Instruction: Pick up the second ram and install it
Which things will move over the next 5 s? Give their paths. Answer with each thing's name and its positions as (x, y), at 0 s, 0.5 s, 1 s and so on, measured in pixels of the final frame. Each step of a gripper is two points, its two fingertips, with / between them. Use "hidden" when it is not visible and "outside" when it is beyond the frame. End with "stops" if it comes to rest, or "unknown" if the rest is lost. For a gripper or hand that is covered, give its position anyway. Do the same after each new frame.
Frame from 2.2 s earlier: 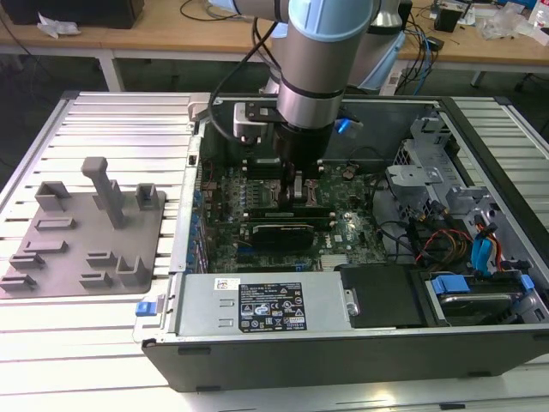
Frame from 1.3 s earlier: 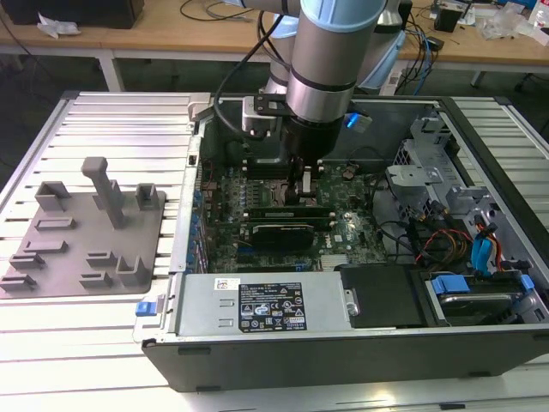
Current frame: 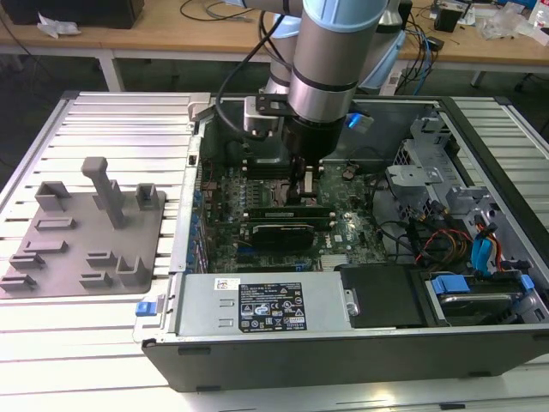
gripper: (287, 215)/(287, 215) (288, 215)/(288, 215) (293, 215)/(293, 215) (303, 214)/(303, 214) (308, 214)/(308, 214) (312, 214)/(312, 214) (320, 216)/(320, 216) stops

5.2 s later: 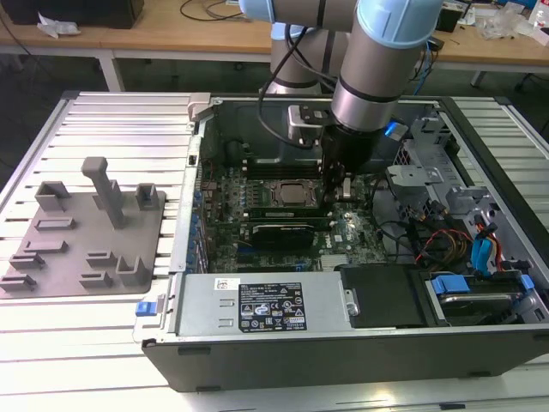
gripper: (319, 218)/(319, 218) (320, 215)/(320, 215) (317, 214)/(317, 214) (309, 214)/(309, 214) (296, 215)/(296, 215) (286, 215)/(286, 215) (276, 216)/(276, 216) (274, 216)/(274, 216) (271, 218)/(271, 218) stops

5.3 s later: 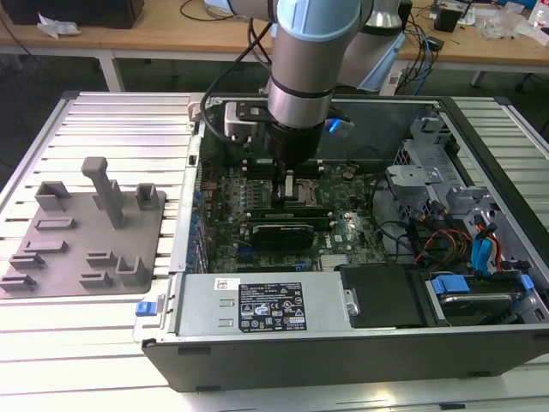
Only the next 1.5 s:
gripper: (271, 216)/(271, 216) (271, 210)/(271, 210) (283, 210)/(283, 210) (290, 210)/(290, 210)

